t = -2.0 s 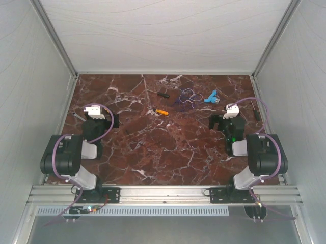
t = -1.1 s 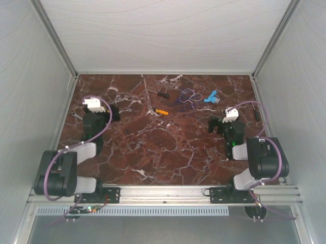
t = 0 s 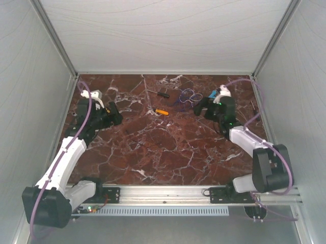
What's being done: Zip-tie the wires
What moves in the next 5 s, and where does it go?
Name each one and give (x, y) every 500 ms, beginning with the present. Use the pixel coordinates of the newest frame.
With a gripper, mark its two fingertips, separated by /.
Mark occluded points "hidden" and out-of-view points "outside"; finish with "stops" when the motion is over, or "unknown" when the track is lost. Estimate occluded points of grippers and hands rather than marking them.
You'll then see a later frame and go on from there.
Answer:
white wire: (191, 97) (191, 97) (191, 97) (190, 97) (188, 97) (184, 98) (176, 103) (182, 108) (181, 108) (168, 102) (176, 102)
thin purple wire: (181, 98) (181, 98) (181, 98) (180, 97) (179, 95) (180, 84) (179, 73) (177, 85) (174, 89) (170, 75) (176, 72)
thin blue wire: (183, 101) (183, 101) (183, 101) (183, 101) (182, 101) (182, 96) (174, 100) (179, 108) (178, 107) (167, 97) (172, 102)
left gripper: (91, 106)/(113, 102) (91, 106)/(112, 103) (91, 106)/(111, 103) (91, 106)/(111, 103) (91, 106)/(111, 103) (91, 106)/(111, 103) (91, 106)/(111, 103) (99, 107)/(117, 104) (116, 104)/(131, 104) (141, 97)/(154, 105) (152, 99)/(155, 100)
right gripper: (196, 114)/(216, 121) (182, 110)/(193, 114) (170, 106)/(172, 107) (168, 94)/(170, 95) (168, 79)/(170, 80) (177, 57)/(179, 57) (189, 18)/(191, 17) (176, 42)/(177, 41) (169, 55)/(170, 54) (178, 35)/(180, 34) (186, 29)/(188, 27)

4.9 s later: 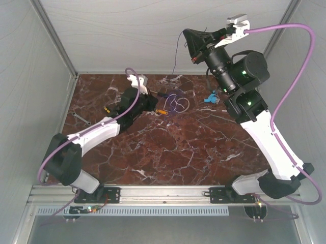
white wire: (176, 104) (172, 96) (182, 120) (267, 161) (173, 88) (172, 84) (202, 124) (179, 116) (177, 113) (180, 116) (177, 112)
thin purple wire: (174, 73) (183, 69) (210, 73) (252, 96) (184, 58) (176, 57) (197, 98) (179, 85) (179, 84) (180, 84) (183, 77)
thin blue wire: (172, 103) (170, 95) (167, 102) hidden (165, 92) (167, 85) (199, 126) (175, 115) stops
left gripper: (155, 99)/(158, 101) (138, 97)/(140, 98) (125, 97)/(131, 98) (115, 86)/(132, 84) (142, 91)/(156, 102) (154, 73)/(157, 76) (138, 86)/(152, 97) (165, 101)/(172, 113) (169, 96)/(176, 107) (171, 106)/(178, 114) (171, 109)/(173, 112)
right gripper: (183, 30)/(185, 29) (205, 19)/(208, 17) outside outside (212, 6)/(215, 5) (195, 20)/(197, 19) (193, 49)/(195, 48) (187, 45)/(189, 43) (184, 43)/(186, 41) (185, 43)/(187, 41) (197, 31)/(199, 29)

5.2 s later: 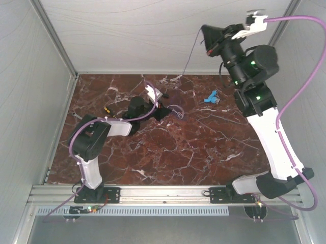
white wire: (177, 111) (163, 107) (151, 106) (151, 107) (151, 107) (151, 107) (151, 107) (151, 107) (151, 107) hidden hidden
thin purple wire: (183, 75) (191, 54) (209, 63) (195, 74) (183, 89) (174, 96) (168, 95) (167, 87) (163, 83) (167, 83) (170, 84)
thin blue wire: (176, 113) (161, 110) (145, 106) (144, 106) (144, 106) (144, 106) (144, 106) hidden hidden hidden hidden
left gripper: (171, 109)/(172, 111) (149, 100)/(151, 102) (127, 92)/(133, 92) (116, 87)/(132, 84) (124, 100)/(139, 105) (141, 119)/(150, 125) (157, 128)/(161, 130) (168, 120)/(173, 123) (169, 113)/(173, 116) (172, 113)/(176, 118) (175, 113)/(179, 120)
right gripper: (201, 27)/(203, 25) (220, 8)/(222, 7) (210, 22)/(213, 20) (199, 43)/(201, 41) (188, 60)/(190, 59) (181, 70)/(182, 68) (175, 72)/(176, 70) (172, 62)/(174, 61) (172, 54)/(174, 52) (174, 54)/(175, 52) (175, 55)/(177, 53)

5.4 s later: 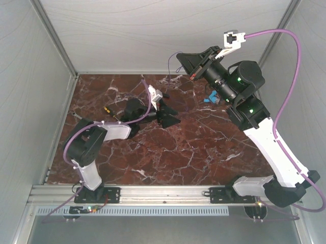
thin purple wire: (173, 84) (185, 97) (199, 111) (205, 124) (199, 132) (196, 134) stops
left gripper: (178, 113)/(181, 121) (169, 120)/(171, 125) (159, 127)/(161, 129) (145, 135)/(147, 136) (151, 131)/(153, 132) (162, 124)/(165, 125) (162, 116)/(175, 118) (158, 107)/(180, 109) (148, 100)/(168, 101) (135, 99)/(149, 98) (142, 104)/(145, 105)
right gripper: (176, 55)/(178, 53) (189, 70)/(191, 68) (204, 86)/(205, 85) (215, 121)/(216, 122) (213, 140)/(214, 142) (214, 151)/(216, 152) (212, 149)/(221, 157) (207, 144)/(224, 156) (202, 137)/(218, 146) (197, 134)/(213, 142) (196, 135)/(211, 141)

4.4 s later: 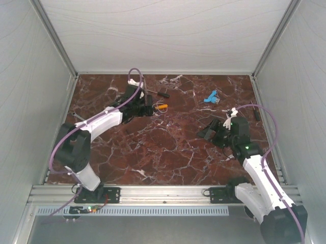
white wire: (151, 107) (151, 107) (151, 104) (142, 96) (128, 73) (140, 72) (145, 82) (152, 80) (149, 84) stops
thin blue wire: (144, 106) (144, 106) (147, 103) (135, 99) (124, 90) (130, 94) (136, 99) stops
orange-handled screwdriver: (160, 107) (160, 107) (160, 108) (156, 113) (153, 115) stops
left gripper: (132, 97)/(150, 96) (141, 103)/(146, 104) (141, 98)/(143, 99) (130, 80)/(133, 81) (121, 52)/(122, 53) (127, 54)/(128, 56) (135, 63)/(135, 65) (137, 65)/(137, 67) stops
right gripper: (198, 134)/(213, 142) (196, 135)/(212, 141) (196, 134)/(211, 141) (194, 133)/(210, 140) (183, 131)/(194, 140) (166, 117)/(172, 114) (154, 100)/(164, 87) (149, 96)/(162, 82) (148, 100)/(157, 86) (151, 100)/(157, 90) (157, 98)/(158, 96)

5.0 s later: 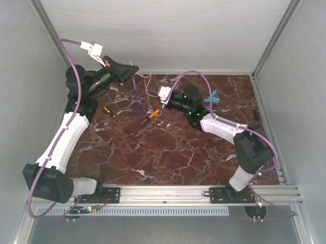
white wire: (147, 83) (144, 83) (148, 102) (145, 102) (159, 91) (149, 88) (168, 92) (163, 91) (165, 92) (170, 89) (176, 93)
thin blue wire: (138, 100) (136, 104) (138, 111) (141, 112) stops
left gripper: (138, 66)/(139, 68) (132, 74)/(132, 76) (129, 91)/(132, 93) (122, 91)/(139, 102) (128, 98)/(143, 110) (125, 96)/(142, 109) (126, 99)/(145, 110) (139, 95)/(158, 107) (146, 90)/(167, 101) (164, 95)/(172, 100) (172, 98)/(174, 99)
right gripper: (157, 98)/(158, 96) (158, 96)/(159, 95) (160, 101)/(161, 100) (152, 97)/(153, 96) (148, 75)/(150, 73) (156, 74)/(157, 72) (158, 75)/(160, 74) (158, 77)/(160, 75) (163, 74)/(165, 72) (167, 72)/(168, 70) (177, 86)/(179, 85)

